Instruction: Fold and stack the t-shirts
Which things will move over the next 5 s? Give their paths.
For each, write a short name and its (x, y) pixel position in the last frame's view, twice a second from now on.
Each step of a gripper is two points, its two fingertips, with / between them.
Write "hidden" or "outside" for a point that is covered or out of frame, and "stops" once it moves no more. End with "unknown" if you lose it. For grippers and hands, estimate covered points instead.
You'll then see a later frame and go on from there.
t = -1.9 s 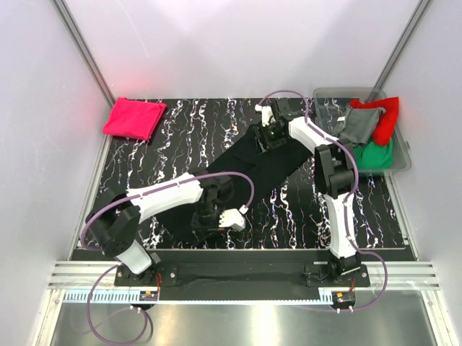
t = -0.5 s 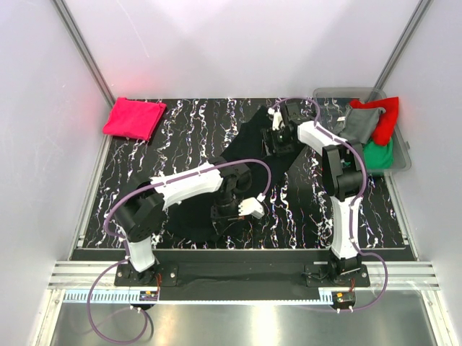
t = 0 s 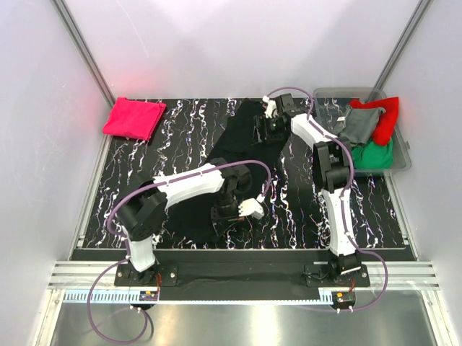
black t-shirt: (229, 175) (227, 174) (231, 175) (233, 175) (235, 175) (236, 175) (236, 175) (241, 174) stops
left gripper: (219, 236)/(213, 224) (240, 232)/(235, 219) (253, 236)/(249, 222) (244, 227)/(240, 215) (215, 207)/(208, 198) (214, 190)/(203, 182) (221, 192)/(209, 184) (227, 192)/(215, 183) (208, 197)/(197, 196) (211, 224)/(202, 227) (213, 239)/(206, 242)
right gripper: (253, 145)/(255, 133) (241, 137)/(245, 125) (238, 136)/(243, 125) (244, 148)/(250, 139) (258, 177)/(269, 173) (255, 171)/(270, 173) (248, 162)/(262, 165) (249, 155)/(263, 157) (265, 179)/(280, 182) (268, 219)/(282, 223) (270, 240)/(280, 243)

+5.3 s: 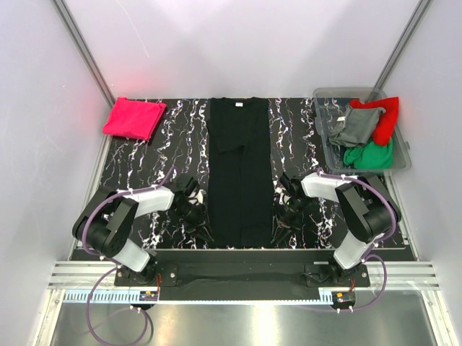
black t-shirt: (241, 174) (240, 163) (240, 152) (240, 146) (240, 144) (240, 144) (240, 144) (240, 144) (240, 144) (241, 144) (244, 144)
left gripper: (214, 241)/(207, 244) (215, 213)/(212, 214) (216, 181)/(213, 181) (212, 160)/(209, 160) (212, 155)/(209, 155) (209, 153)/(197, 155) (214, 186)/(203, 192) (219, 188)/(212, 193) (218, 189)/(215, 191) (218, 183)/(215, 183) (216, 174)/(213, 175)
right gripper: (271, 243)/(276, 244) (276, 221)/(279, 222) (272, 182)/(274, 183) (272, 154)/(275, 154) (269, 148)/(272, 149) (276, 158)/(288, 158) (274, 180)/(280, 184) (269, 185)/(276, 189) (269, 188)/(272, 189) (271, 186)/(273, 186) (275, 178)/(278, 179)

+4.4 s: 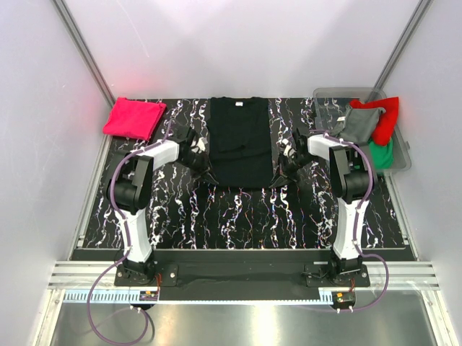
black t-shirt: (240, 143) (244, 144) (247, 145) (248, 139) (248, 129) (248, 129) (248, 129) (257, 132) (208, 127) (179, 122) (170, 119)
left gripper: (218, 184)/(215, 185) (216, 175)/(213, 176) (216, 163)/(213, 163) (222, 135)/(219, 135) (225, 116)/(221, 117) (220, 103)/(210, 106) (223, 123)/(212, 128) (237, 137)/(231, 138) (192, 126)/(188, 126) (167, 116)/(163, 116) (159, 109)/(156, 109)
right gripper: (270, 187)/(273, 187) (274, 179)/(277, 180) (278, 167)/(281, 168) (278, 134)/(281, 135) (273, 108)/(278, 110) (272, 98)/(284, 101) (260, 119)/(271, 123) (261, 124)/(269, 127) (287, 104)/(299, 108) (299, 96)/(313, 101) (298, 101)/(311, 106)

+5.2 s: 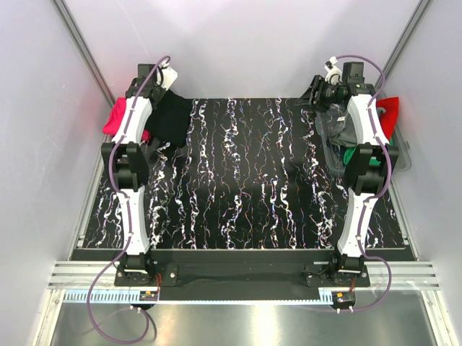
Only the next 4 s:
black t-shirt: (166, 118) (148, 116) (144, 113) (140, 111) (138, 115) (137, 118) (135, 118) (132, 118) (131, 119)
left gripper: (157, 107)/(153, 107) (142, 104)/(139, 104) (138, 100)/(134, 100) (135, 98)/(131, 98) (125, 101)/(122, 101) (117, 106)/(114, 104) (114, 110)/(110, 106) (124, 109)/(114, 105) (177, 109)/(166, 108)
right gripper: (295, 104)/(309, 109) (296, 105)/(310, 110) (297, 107)/(310, 112) (296, 108)/(309, 114) (295, 111)/(308, 116) (293, 113)/(306, 118) (291, 113)/(305, 118) (291, 113)/(305, 118) (290, 108)/(304, 114)

